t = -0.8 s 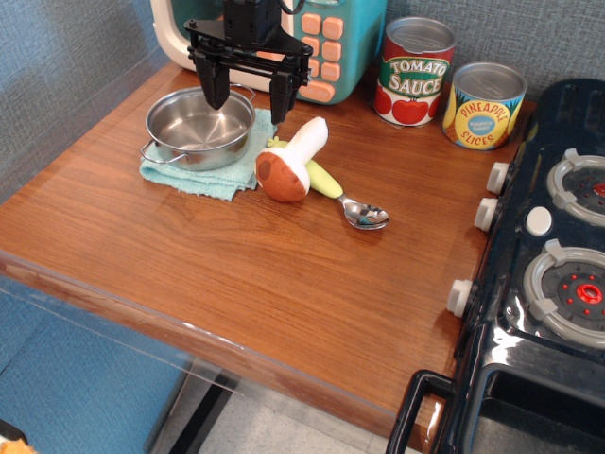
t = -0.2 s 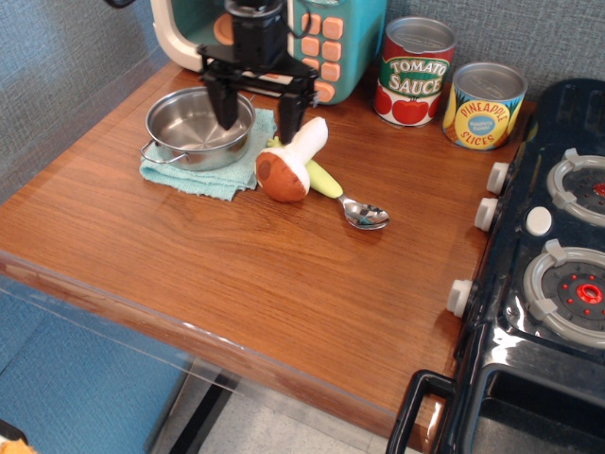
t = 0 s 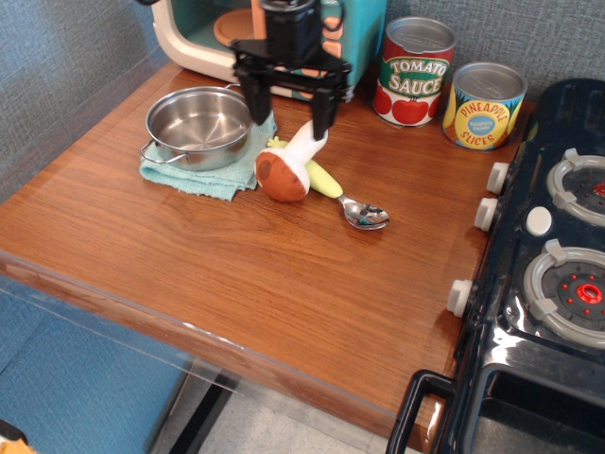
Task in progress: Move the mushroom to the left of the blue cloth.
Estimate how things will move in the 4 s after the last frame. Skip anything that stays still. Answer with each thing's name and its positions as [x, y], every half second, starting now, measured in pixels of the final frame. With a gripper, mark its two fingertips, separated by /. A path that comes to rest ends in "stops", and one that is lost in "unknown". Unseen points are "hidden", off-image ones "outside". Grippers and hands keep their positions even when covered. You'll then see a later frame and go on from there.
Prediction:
plush mushroom: [289, 163] [289, 163] [291, 164] [242, 140] [163, 135] [56, 129] [64, 139] [72, 148] [86, 145]
black robot gripper: [260, 124]/[320, 138] [282, 130]/[339, 146] [296, 145]/[337, 159] [253, 116]/[284, 125] [180, 113]/[203, 118] [73, 107]/[98, 115] [67, 104]/[108, 115] [61, 100]/[117, 115] [71, 101]/[129, 117]

